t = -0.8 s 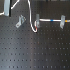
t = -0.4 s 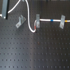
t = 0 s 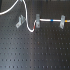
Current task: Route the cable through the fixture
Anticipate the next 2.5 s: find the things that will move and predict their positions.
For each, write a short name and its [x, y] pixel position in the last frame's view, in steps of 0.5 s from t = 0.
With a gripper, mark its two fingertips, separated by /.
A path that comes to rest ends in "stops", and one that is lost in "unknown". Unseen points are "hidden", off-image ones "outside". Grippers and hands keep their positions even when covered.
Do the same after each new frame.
white cable: [32, 20] [31, 20] [31, 19] [30, 19] stops
robot gripper: [21, 1]/[22, 1] [20, 1]/[22, 0] [19, 1]/[20, 0] [14, 1]/[15, 0] [14, 3]/[15, 2] [15, 3]/[16, 2]

